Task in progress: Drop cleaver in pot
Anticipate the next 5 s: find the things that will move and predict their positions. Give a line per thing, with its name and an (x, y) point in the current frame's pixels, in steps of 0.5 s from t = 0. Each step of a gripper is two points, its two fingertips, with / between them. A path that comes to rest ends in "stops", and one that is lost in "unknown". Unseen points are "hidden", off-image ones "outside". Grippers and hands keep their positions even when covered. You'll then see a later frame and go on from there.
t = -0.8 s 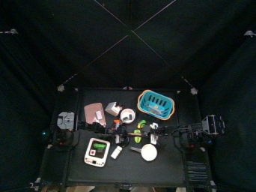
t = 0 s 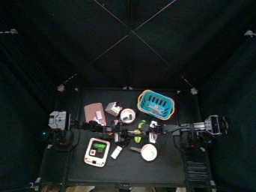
toy cleaver: (135, 133) (134, 131) (135, 131) (135, 131) (135, 131) (134, 129) (132, 125) (130, 120) (130, 117) stops
robot's left gripper: (131, 133)/(131, 135) (131, 128)/(132, 136) (126, 126)/(127, 134) (125, 125)/(126, 133) (124, 125)/(125, 133) (123, 126)/(124, 134) (117, 132)/(116, 140) (115, 139)/(113, 147) stops
robot's right gripper: (144, 136)/(144, 134) (142, 134)/(142, 133) (143, 134)/(143, 132) (144, 134)/(144, 132) (144, 134)/(144, 132) (143, 133)/(143, 131) (141, 128)/(142, 127) (139, 122)/(140, 121) (138, 117)/(139, 116) (137, 117)/(138, 115) (135, 116)/(136, 115)

